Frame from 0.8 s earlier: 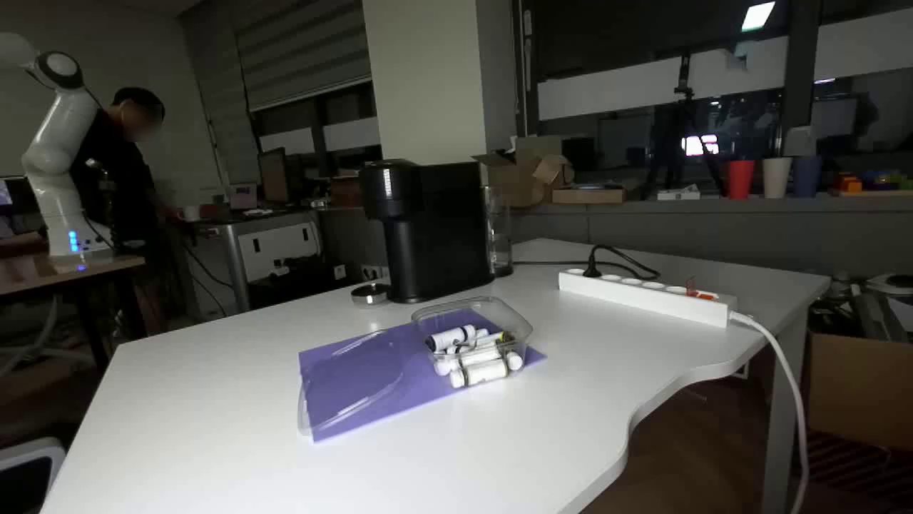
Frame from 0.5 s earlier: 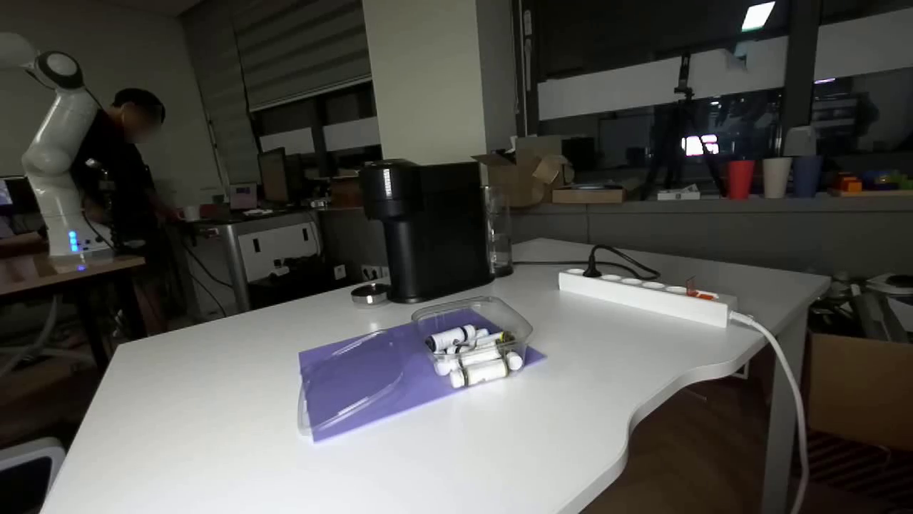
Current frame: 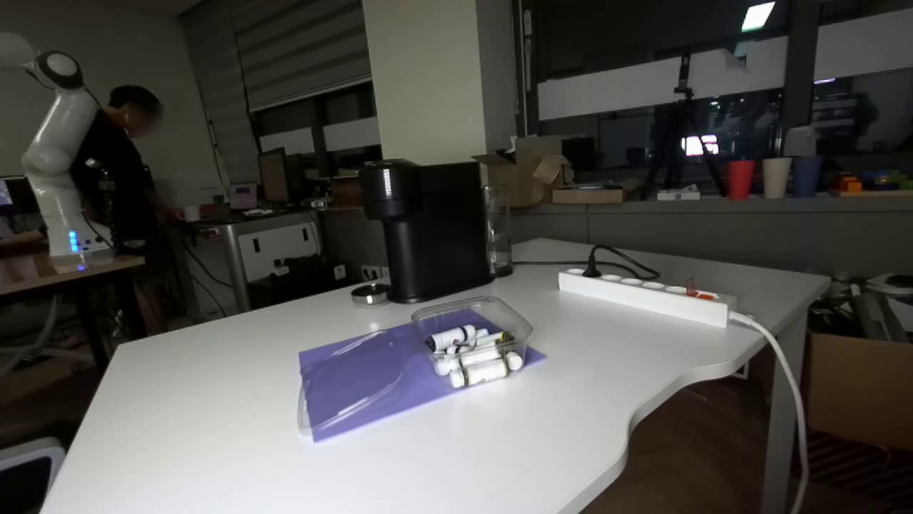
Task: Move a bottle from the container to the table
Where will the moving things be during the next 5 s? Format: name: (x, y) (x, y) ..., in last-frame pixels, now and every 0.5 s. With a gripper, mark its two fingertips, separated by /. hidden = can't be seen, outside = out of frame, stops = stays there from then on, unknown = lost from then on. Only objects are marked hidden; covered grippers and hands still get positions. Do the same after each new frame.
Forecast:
small white bottle with dark cap: (451, 338) (451, 338) (451, 338) (451, 338) (451, 338) (451, 338) (451, 338) (451, 338) (451, 339) (452, 333) (451, 293)
gripper: outside (657, 89)/(661, 92) (556, 184)/(572, 204) (553, 186)/(569, 206) (551, 189)/(568, 210) (490, 237)/(515, 267) (448, 284)/(474, 315) (443, 303)/(466, 327) (444, 337)/(455, 351) (444, 342)/(451, 352) (444, 300)/(449, 307)

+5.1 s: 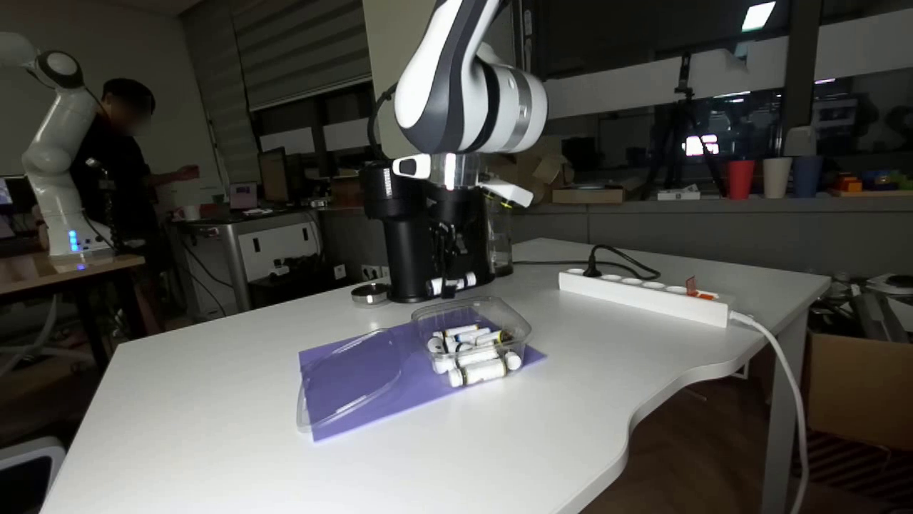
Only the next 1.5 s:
gripper: (443, 290)/(448, 297) (443, 265)/(448, 271) (446, 296)/(450, 303) (437, 291)/(444, 310)

